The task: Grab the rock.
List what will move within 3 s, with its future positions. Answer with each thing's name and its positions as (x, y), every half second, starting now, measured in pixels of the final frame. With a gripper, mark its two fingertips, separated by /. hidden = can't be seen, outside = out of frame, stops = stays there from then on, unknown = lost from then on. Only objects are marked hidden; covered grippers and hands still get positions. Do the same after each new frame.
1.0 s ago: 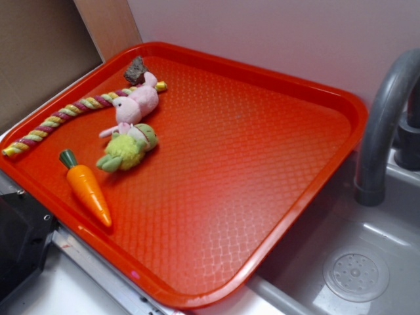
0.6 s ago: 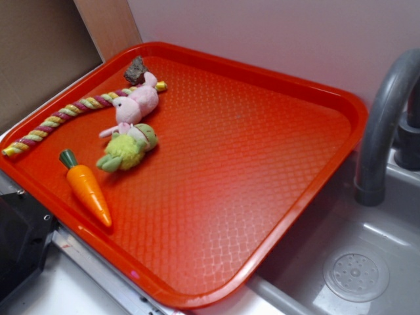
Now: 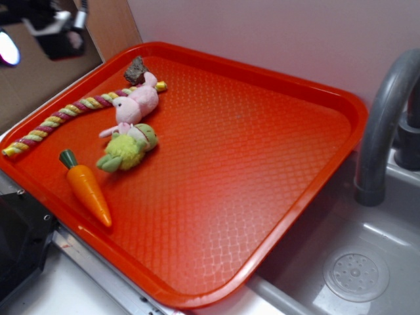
brown rock: (136, 72) (136, 72) (136, 72) (136, 72) (136, 72) (134, 73) (127, 61)
robot's right gripper: (22, 59)/(74, 52) (83, 80)/(129, 66) (113, 76)/(154, 61) (124, 67)/(162, 53) (128, 78)/(166, 67) (129, 79)/(162, 70) (123, 65)/(157, 64)

